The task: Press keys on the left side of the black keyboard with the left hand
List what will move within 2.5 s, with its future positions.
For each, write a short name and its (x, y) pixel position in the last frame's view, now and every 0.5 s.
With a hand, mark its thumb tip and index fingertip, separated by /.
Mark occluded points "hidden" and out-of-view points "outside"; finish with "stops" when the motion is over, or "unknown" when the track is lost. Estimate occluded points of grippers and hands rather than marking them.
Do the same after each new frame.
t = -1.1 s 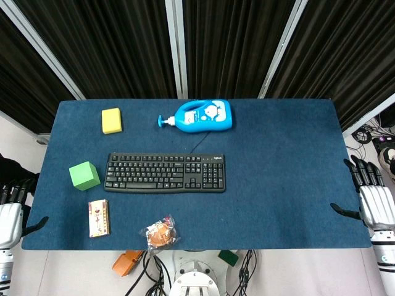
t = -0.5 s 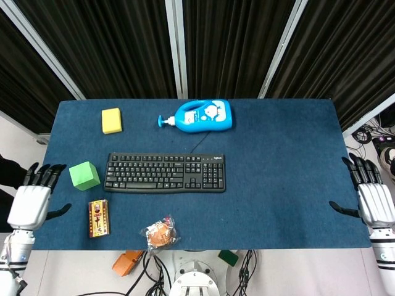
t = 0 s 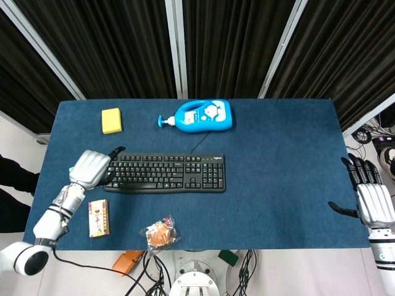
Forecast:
left robot hand: (115, 173)/(124, 148) (133, 173)/(147, 154) (138, 176)/(149, 160) (141, 177)/(152, 163) (134, 173)/(143, 156) (109, 158)/(109, 131)

